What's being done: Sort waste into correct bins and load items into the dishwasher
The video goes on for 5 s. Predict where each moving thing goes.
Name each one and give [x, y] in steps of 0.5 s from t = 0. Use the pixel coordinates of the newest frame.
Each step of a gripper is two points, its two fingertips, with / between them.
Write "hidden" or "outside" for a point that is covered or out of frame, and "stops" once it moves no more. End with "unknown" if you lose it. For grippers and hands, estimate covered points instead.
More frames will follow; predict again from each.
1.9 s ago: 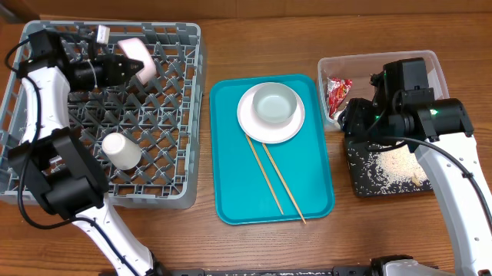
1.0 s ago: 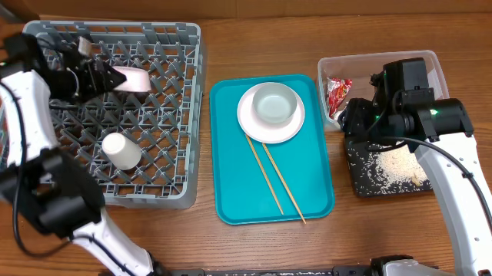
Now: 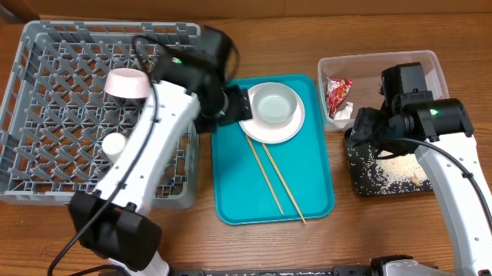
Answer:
wooden chopstick: [264, 175] [264, 175] [264, 175] [264, 175] [264, 175] [262, 175] [258, 176] [251, 171] [239, 158] [228, 145] [189, 119]
robot's left gripper: [218, 125]/[248, 116] [247, 163]/[273, 154] [243, 177]/[267, 168] [243, 176]/[265, 167] [246, 175]/[268, 167] [246, 176]/[263, 169] [249, 175]/[258, 171] [253, 174]/[255, 173] [254, 174]/[254, 174] [236, 151]/[236, 151] [184, 100]/[184, 100]
robot's right gripper: [356, 131]/[383, 139] [360, 139]/[387, 146] [360, 139]/[387, 147] [359, 138]/[388, 147] stops

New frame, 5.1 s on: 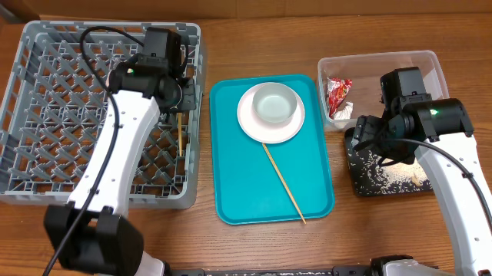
wooden chopstick: [180, 113] [182, 124] [187, 129] stops
wooden chopstick: [284, 183] [284, 183] [284, 183] [284, 183] [284, 183] [284, 184] [254, 159] [194, 114] [170, 108] hidden hidden
robot's left gripper: [180, 100]/[181, 100] [179, 112]/[183, 112] [177, 106]/[198, 106] [248, 126]/[270, 122] [276, 174]/[295, 171] [283, 182]/[284, 182] [261, 155]/[261, 155] [188, 101]/[188, 101] [175, 100]/[175, 100] [174, 111]/[189, 113] [197, 79]/[219, 83]

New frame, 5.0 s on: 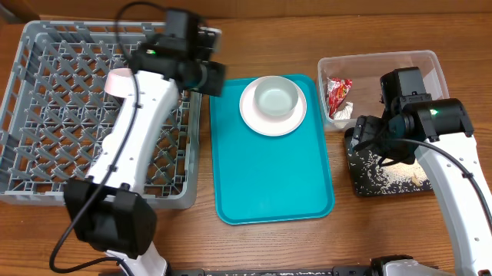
pale grey bowl: [276, 96] [276, 96] [276, 97] hidden hidden [199, 64] [173, 59] [170, 64] [156, 63] [153, 54] [153, 49]
robot's left gripper: [197, 79]/[219, 83] [266, 78]/[284, 91] [280, 113]/[288, 121] [276, 118]/[276, 118] [243, 79]/[244, 79] [208, 69]/[208, 69] [177, 60]/[177, 60] [170, 62]/[170, 62] [156, 62]/[156, 62] [149, 51]/[149, 51] [149, 47]/[149, 47]
robot's right gripper: [358, 141]/[391, 150] [365, 138]/[399, 151] [365, 137]/[400, 152] [365, 138]/[400, 153] [364, 138]/[401, 153] [362, 138]/[403, 154] [362, 140]/[404, 156] [362, 142]/[404, 157] [363, 143]/[405, 158] stops

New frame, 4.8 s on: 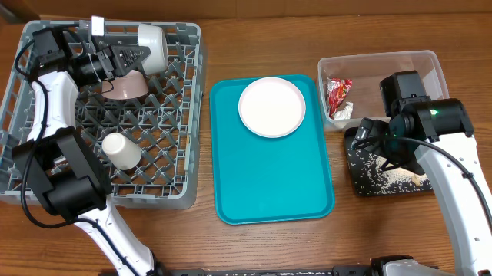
pale grey bowl: [152, 49] [154, 49] [156, 49] [157, 51] [154, 58] [151, 64] stops
pale pink plate: [271, 107] [271, 107] [271, 107] [271, 107] [271, 107] [271, 107] [271, 107] [269, 108] [260, 114] [251, 119] [241, 124]
robot's left gripper: [149, 49]/[149, 49] [154, 39]/[154, 39] [165, 45]/[165, 45] [149, 52]/[148, 51] [136, 56]/[130, 44] [127, 49]/[143, 31] [190, 83]/[226, 78] [251, 94]/[288, 109] [263, 118]/[288, 138] [266, 141]/[270, 145] [264, 149]/[265, 149]

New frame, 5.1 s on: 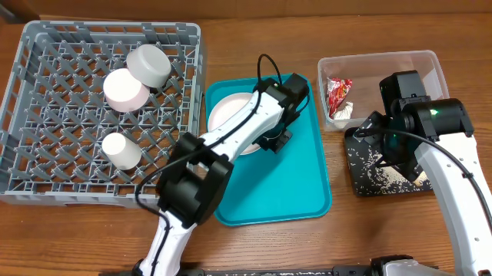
pale pink plate: [240, 124] [224, 96] [198, 77] [193, 83] [187, 90] [186, 99] stops
robot's left gripper: [265, 147]/[265, 147] [257, 105]/[257, 105] [215, 79]/[215, 79] [204, 80]/[204, 80] [195, 89]/[195, 89] [179, 94]/[192, 94] [153, 89]/[173, 88] [126, 115]/[148, 108] [118, 146]/[143, 138] [101, 141]/[142, 131] [105, 147]/[156, 145]
robot's right gripper: [367, 140]/[403, 166] [368, 140]/[404, 167] [368, 140]/[404, 167] [368, 140]/[404, 167] [368, 140]/[404, 167] [368, 140]/[404, 167] [365, 127]/[402, 150] [359, 74]/[400, 89] [359, 85]/[401, 97] [365, 95]/[410, 106] [371, 135]/[416, 143]

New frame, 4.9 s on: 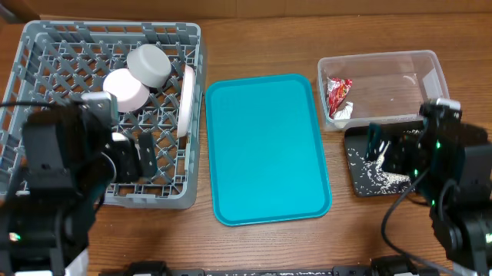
robot's left gripper: [99, 142]/[151, 138] [119, 168]/[166, 169] [123, 167]/[169, 168] [126, 166]/[171, 166] [132, 165]/[174, 165] [137, 167]/[178, 166] [142, 170]/[181, 169] stops
robot's right gripper: [371, 127]/[417, 135] [376, 158]/[422, 164] [376, 158]/[422, 164] [376, 162]/[421, 168] [379, 150]/[426, 151] [372, 148]/[416, 145] [362, 152]/[406, 147] [356, 156]/[398, 151] stops

